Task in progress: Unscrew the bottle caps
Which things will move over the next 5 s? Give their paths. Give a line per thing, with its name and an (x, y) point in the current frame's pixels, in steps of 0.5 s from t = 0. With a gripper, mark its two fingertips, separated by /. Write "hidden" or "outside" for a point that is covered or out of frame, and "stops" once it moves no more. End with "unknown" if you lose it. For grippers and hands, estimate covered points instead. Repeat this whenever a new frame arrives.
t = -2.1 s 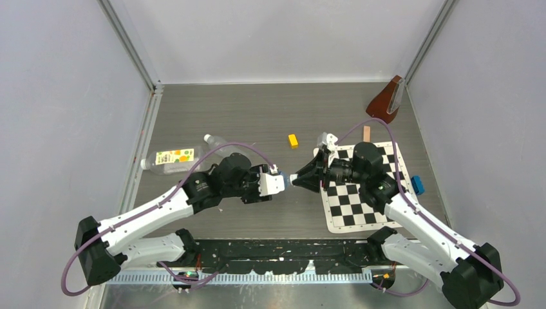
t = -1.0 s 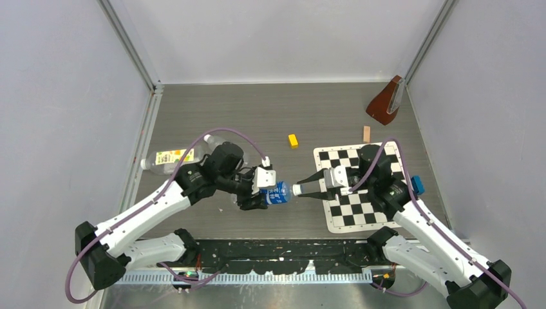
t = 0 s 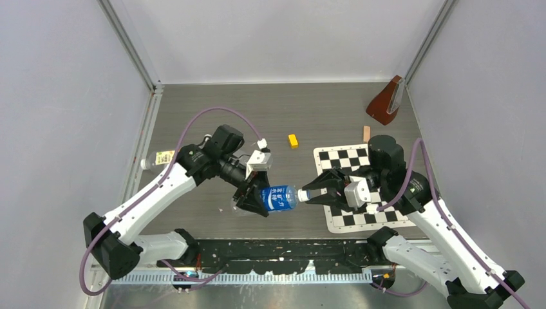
clear bottle with blue label: (269, 200) (262, 191) (259, 181) (260, 167) (260, 167) (262, 168) (266, 171) (273, 177) (273, 185) stops
white and blue bottle cap: (303, 195) (295, 185) (288, 171) (288, 163) (288, 162) (290, 164) (293, 167) (298, 169) stops
robot's left gripper: (274, 202)/(269, 214) (267, 196)/(265, 209) (255, 176)/(258, 190) (255, 163)/(258, 178) (255, 162)/(259, 176) (256, 162)/(259, 176) (261, 165)/(264, 179) (269, 172)/(273, 187) (270, 179)/(275, 194) (271, 181)/(276, 195) (268, 177)/(274, 191)
robot's right gripper: (306, 197)/(302, 187) (303, 193)/(301, 175) (298, 150)/(309, 141) (286, 157)/(293, 163) (288, 154)/(291, 160) (289, 158)/(291, 163) (294, 162)/(297, 163) (300, 166)/(302, 162) (299, 171)/(302, 166) (300, 175)/(303, 168) (301, 173)/(306, 162)

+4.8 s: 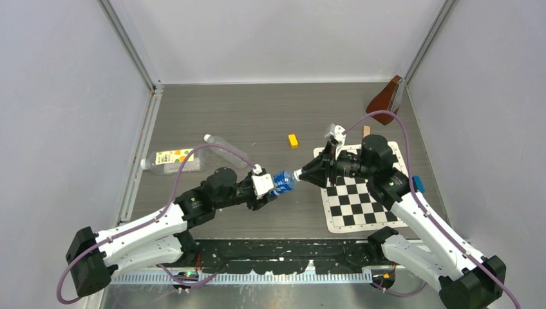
clear bottle with blue label: (274, 186) (270, 177) (267, 170) (268, 170) (273, 175) (277, 181) (276, 182) (275, 180) (272, 175) (268, 170) (265, 168)
white and blue bottle cap: (298, 175) (293, 166) (290, 159) (291, 160) (296, 165) (300, 170) (301, 171) (300, 170) (295, 164) (291, 157) (287, 154)
robot's left gripper: (271, 180)/(276, 194) (259, 171)/(267, 184) (261, 166)/(267, 179) (262, 165)/(268, 177) (266, 168)/(273, 181) (279, 180)/(282, 194) (279, 184)/(281, 199) (272, 173)/(276, 187) (265, 166)/(271, 179) (263, 165)/(269, 178) (260, 165)/(267, 178)
robot's right gripper: (300, 175)/(304, 167) (305, 159)/(315, 154) (292, 153)/(301, 159) (289, 156)/(294, 160) (293, 160)/(296, 160) (303, 178)/(305, 169) (305, 187)/(305, 170) (304, 184)/(307, 164) (303, 140)/(315, 142) (292, 135)/(301, 143) (299, 140)/(305, 150)

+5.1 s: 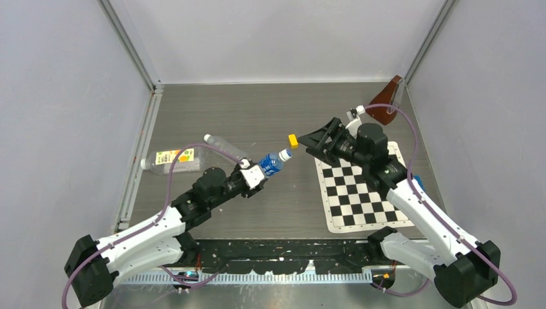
clear bottle with blue label: (264, 168) (264, 166) (264, 166) (264, 166) (264, 167) (269, 177) (269, 180) (266, 175) (262, 170) (262, 169) (265, 175)
white and blue bottle cap: (286, 154) (286, 153) (286, 153) (285, 154) (285, 156) (291, 168) (292, 172) (288, 166) (283, 160) (282, 159) (286, 165)
robot's left gripper: (259, 165)/(267, 177) (259, 162)/(266, 175) (258, 162)/(265, 174) (258, 161)/(265, 173) (258, 163)/(265, 175) (265, 171)/(270, 184) (265, 176)/(270, 190) (256, 168)/(262, 181) (254, 166)/(261, 178) (254, 165)/(261, 177) (259, 170)/(265, 183)
robot's right gripper: (299, 139)/(307, 149) (294, 143)/(304, 150) (289, 145)/(299, 151) (284, 149)/(292, 155) (283, 153)/(287, 155) (292, 169)/(294, 164) (293, 174)/(295, 166) (291, 155)/(300, 149) (281, 151)/(287, 155) (281, 153)/(284, 156) (287, 164)/(289, 158)

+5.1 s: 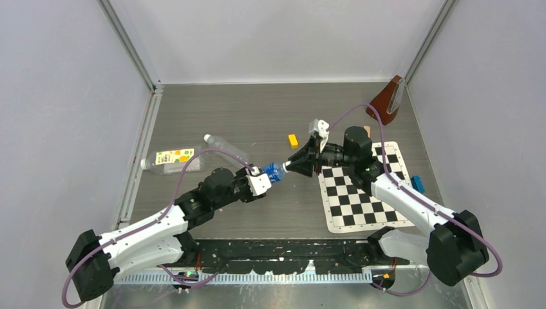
clear bottle with blue label: (265, 176) (266, 179) (265, 176) (263, 171) (262, 168) (261, 168) (262, 169) (266, 177) (268, 181) (256, 172) (245, 162)
white and blue bottle cap: (287, 166) (289, 170) (288, 166) (285, 159) (282, 155) (282, 155) (283, 159) (290, 168) (292, 173) (290, 160) (288, 146)
robot's left gripper: (259, 171)/(265, 184) (262, 176)/(267, 189) (261, 173)/(266, 186) (256, 166)/(263, 179) (253, 164)/(261, 176) (253, 163)/(261, 176) (254, 165)/(261, 177) (262, 171)/(268, 185) (264, 175)/(269, 188) (262, 172)/(267, 185) (250, 162)/(258, 174)
robot's right gripper: (287, 166)/(289, 159) (290, 174)/(289, 165) (286, 166)/(289, 151) (283, 144)/(289, 146) (285, 140)/(293, 147) (281, 149)/(286, 155) (283, 155)/(286, 156) (292, 170)/(293, 163) (294, 177)/(295, 167) (296, 176)/(296, 166) (296, 162)/(299, 153)

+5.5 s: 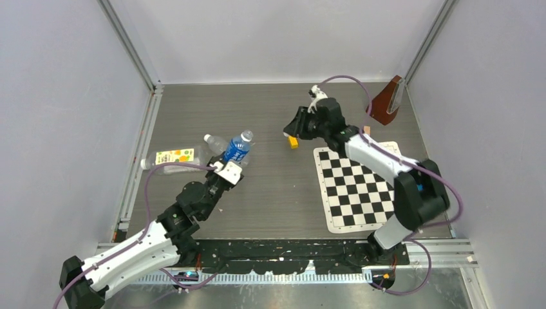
clear bottle with blue label: (235, 154) (228, 152) (228, 152) (231, 153) (238, 153) (240, 153) (241, 153) (241, 154) (245, 153) (253, 150) (268, 138)
white and blue bottle cap: (286, 133) (273, 144) (266, 136) (265, 133) (265, 133) hidden hidden hidden hidden hidden (265, 133)
robot's left gripper: (226, 152)/(239, 160) (220, 150)/(234, 158) (223, 151)/(236, 159) (224, 153)/(237, 160) (229, 155)/(241, 163) (233, 154)/(245, 162) (232, 154)/(244, 162) (232, 154)/(245, 162) (233, 155)/(245, 163) (229, 151)/(253, 167) (226, 151)/(251, 166)
robot's right gripper: (285, 131)/(292, 132) (272, 144)/(278, 146) (263, 134)/(270, 135) (263, 137)/(276, 139) (272, 118)/(281, 124) (254, 131)/(263, 134) (251, 132)/(259, 133) (248, 138)/(254, 138) (247, 138)/(252, 138) (253, 138)/(259, 138) (272, 112)/(280, 111)

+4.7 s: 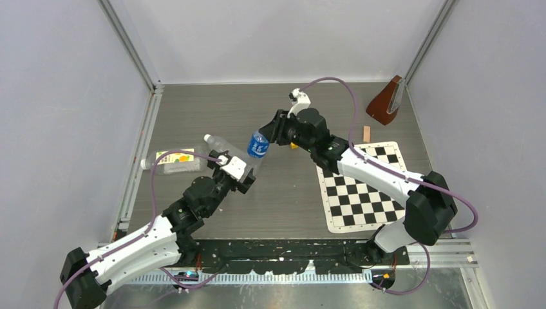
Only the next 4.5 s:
clear bottle with blue label: (257, 149) (276, 130) (280, 121) stops
robot's left gripper: (228, 151)/(252, 167) (226, 151)/(251, 166) (225, 152)/(250, 166) (225, 153)/(250, 167) (225, 153)/(250, 167) (225, 153)/(249, 166) (224, 153)/(249, 166) (222, 153)/(247, 165) (217, 154)/(243, 164) (191, 153)/(218, 148)
robot's right gripper: (261, 130)/(269, 130) (278, 111)/(287, 111) (277, 100)/(286, 99) (275, 103)/(283, 102) (276, 102)/(284, 101) (274, 105)/(283, 104) (270, 106)/(288, 104) (271, 117)/(293, 114) (277, 110)/(299, 108) (291, 125)/(312, 127)

